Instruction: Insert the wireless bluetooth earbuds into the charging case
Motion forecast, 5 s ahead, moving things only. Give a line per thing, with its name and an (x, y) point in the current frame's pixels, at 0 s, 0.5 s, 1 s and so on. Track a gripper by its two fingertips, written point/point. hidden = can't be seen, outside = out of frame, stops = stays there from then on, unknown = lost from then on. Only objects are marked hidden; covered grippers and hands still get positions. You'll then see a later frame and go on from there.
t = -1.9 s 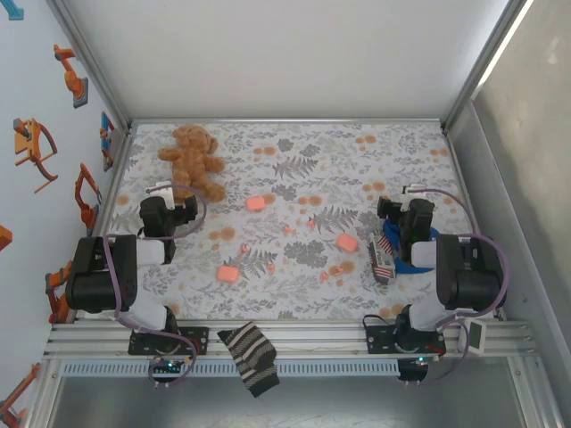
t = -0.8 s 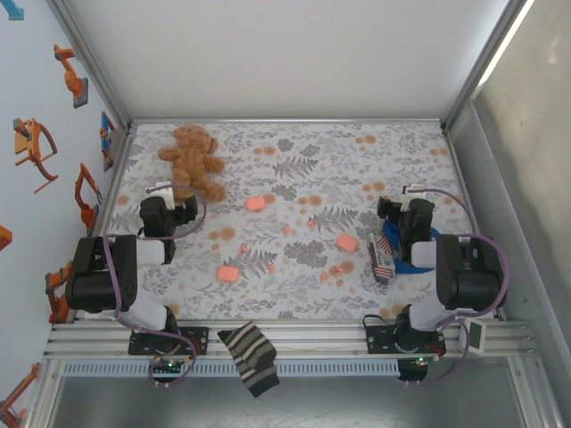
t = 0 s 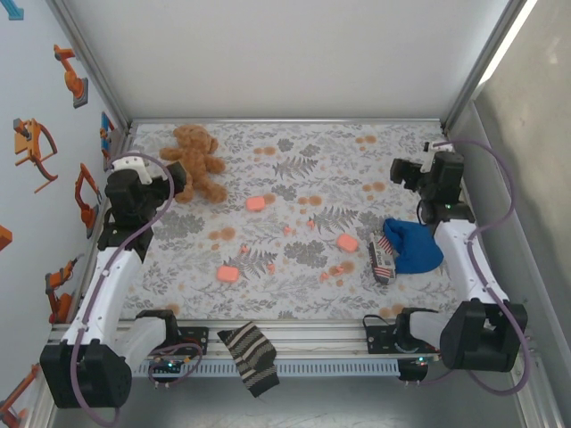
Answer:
pink charging case: (347, 243) (347, 243) (347, 243) (347, 243) (347, 243) (348, 243) hidden (332, 201) (322, 201) (318, 202) (317, 203)
robot's left gripper: (143, 173)/(175, 165) (190, 225)/(212, 214) (194, 234)/(216, 221) (192, 237)/(214, 223) (191, 240)/(214, 226) (190, 240)/(213, 226) (191, 241)/(214, 227) (211, 211)/(228, 201) (260, 198)/(271, 197) (299, 202)/(311, 206) (306, 205)/(316, 208)
robot's right gripper: (400, 163)/(431, 169) (368, 210)/(400, 208) (348, 237)/(376, 222) (342, 247)/(360, 230) (343, 252)/(357, 238) (344, 252)/(355, 241) (343, 242)/(352, 234) (332, 212)/(342, 201) (320, 208)/(330, 195) stops

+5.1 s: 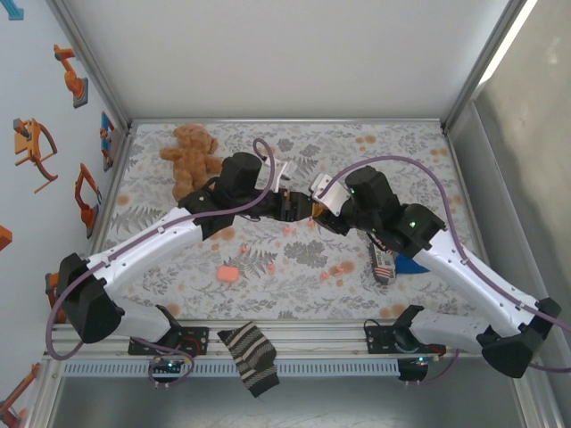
pink charging case: (317, 203) hidden hidden (270, 188) (266, 186) (276, 189) (281, 194) (281, 199) (280, 205) (279, 210) (280, 210)
robot's left gripper: (307, 205)/(317, 209) (313, 206)/(317, 207) (309, 204)/(313, 205) (271, 195)/(274, 197) (258, 188)/(260, 193) (271, 195)/(273, 200) (275, 198)/(276, 204) (275, 195)/(278, 209) (258, 198)/(267, 227) (275, 204)/(279, 227) (278, 209)/(280, 224)
robot's right gripper: (316, 211)/(325, 198) (314, 213)/(323, 200) (310, 215)/(327, 192) (320, 205)/(344, 177) (294, 196)/(301, 177) (283, 203)/(284, 187) (284, 200)/(285, 191) (289, 202)/(290, 196) (291, 205)/(292, 198) (284, 214)/(285, 207) (284, 213)/(285, 207)

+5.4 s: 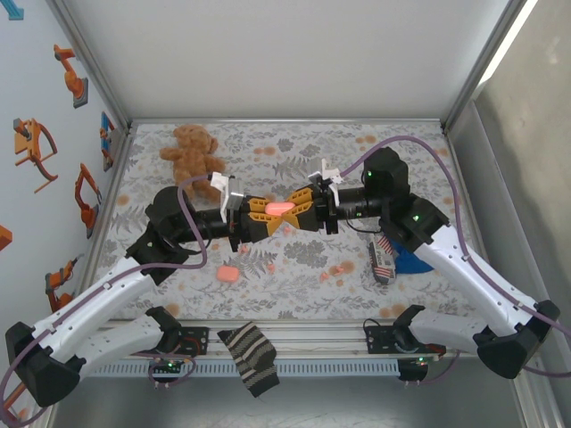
pink charging case: (280, 210) (280, 210) (280, 211) (281, 212) (280, 215) (282, 218) (283, 221) (283, 223) (283, 222) (282, 221) (278, 223)
robot's left gripper: (279, 213)/(280, 221) (279, 213)/(280, 223) (279, 214)/(280, 222) (278, 215)/(279, 223) (278, 218)/(279, 226) (280, 221)/(281, 229) (281, 224)/(282, 231) (282, 225)/(283, 233) (281, 224)/(282, 231) (281, 225)/(282, 233) (274, 229)/(276, 237)
robot's right gripper: (284, 215)/(285, 208) (285, 216)/(285, 209) (285, 216)/(286, 209) (285, 216)/(286, 209) (295, 221)/(302, 189) (301, 241)/(310, 206) (292, 236)/(302, 204) (290, 228)/(301, 195) (290, 222)/(301, 189) (289, 216)/(301, 182) (301, 210)/(317, 177)

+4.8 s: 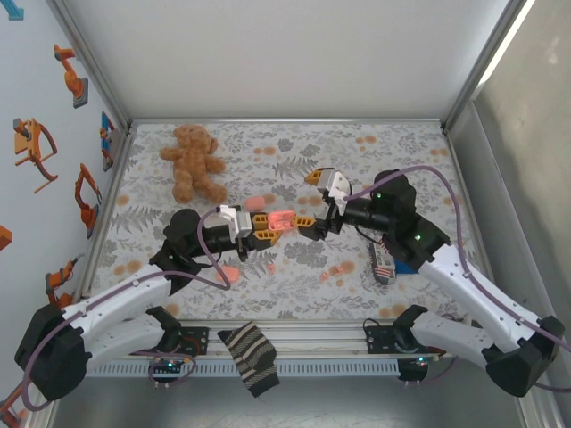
pink charging case: (282, 220) (271, 227) (260, 234) (259, 235) (260, 234) (260, 233) (259, 233) (262, 232) (270, 228) (284, 218) (287, 216)
pink earbud: (324, 276) (324, 276) (324, 276) (324, 276) (324, 276) (323, 277) (323, 277) hidden hidden (306, 215) (288, 216)
robot's left gripper: (279, 226)/(280, 234) (262, 236)/(265, 244) (253, 241)/(256, 248) (257, 239)/(259, 246) (258, 238)/(260, 245) (257, 238)/(260, 245) (256, 238)/(259, 245) (256, 236)/(259, 244) (266, 233)/(269, 240) (282, 223)/(285, 230) (286, 223)/(288, 229)
robot's right gripper: (292, 216)/(305, 182) (307, 200)/(330, 180) (318, 243)/(336, 237) (318, 266)/(329, 264) (318, 272)/(327, 270) (320, 277)/(326, 275) (320, 276)/(325, 275) (322, 260)/(326, 258) (325, 220)/(329, 217) (306, 215)/(310, 211) (288, 216)/(291, 211)

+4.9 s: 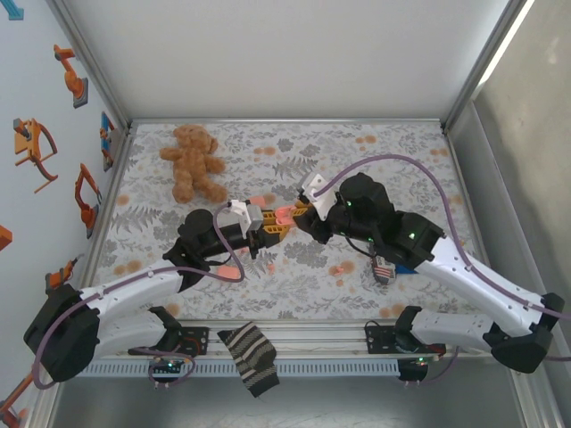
pink charging case: (287, 216) (287, 216) (287, 216) (287, 216) (287, 217) (287, 217) (281, 217) (268, 224) (262, 229) stops
pink earbud: (291, 215) (282, 219) (280, 220) (279, 220) (280, 221) (281, 222) (276, 222) (264, 228) (258, 234) stops
robot's left gripper: (286, 222)/(288, 229) (286, 223)/(288, 230) (287, 223)/(288, 230) (287, 224)/(289, 231) (287, 224)/(289, 231) (286, 225)/(288, 232) (278, 222)/(280, 229) (265, 228)/(268, 236) (259, 233)/(262, 241) stops
robot's right gripper: (293, 213)/(296, 208) (284, 217)/(288, 212) (282, 217)/(285, 211) (282, 218)/(286, 211) (285, 219)/(290, 211) (294, 219)/(303, 206) (312, 207)/(334, 192) (335, 213)/(359, 208) (335, 254)/(358, 255) (331, 266)/(350, 269) (326, 267)/(343, 270)

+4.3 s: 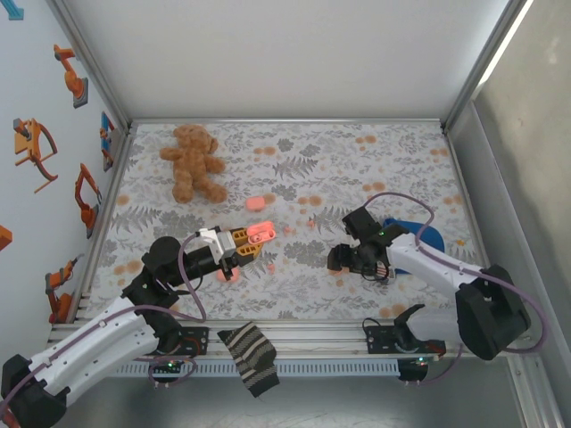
pink charging case: (260, 233) (260, 232) (260, 232) (260, 232) (259, 231) (259, 231) (259, 231) (259, 231) (263, 226) (271, 217) (278, 209)
pink earbud: (256, 237) (256, 237) (255, 237) (255, 236) (255, 236) (254, 236) (254, 236) (254, 236) (259, 231) (266, 222) (274, 213)
robot's left gripper: (258, 237)/(260, 244) (257, 236)/(260, 243) (257, 236)/(260, 243) (256, 236)/(259, 243) (256, 236)/(259, 243) (256, 235)/(259, 243) (256, 235)/(259, 243) (256, 235)/(259, 243) (258, 235)/(261, 242) (264, 228)/(268, 235) (277, 215)/(280, 221)
robot's right gripper: (332, 266)/(353, 269) (328, 268)/(346, 271) (320, 264)/(336, 266) (307, 260)/(323, 261) (314, 262)/(330, 261) (314, 264)/(327, 263) (316, 266)/(325, 264) (318, 266)/(324, 265) (319, 257)/(326, 255) (323, 224)/(329, 222) (317, 196)/(323, 193)

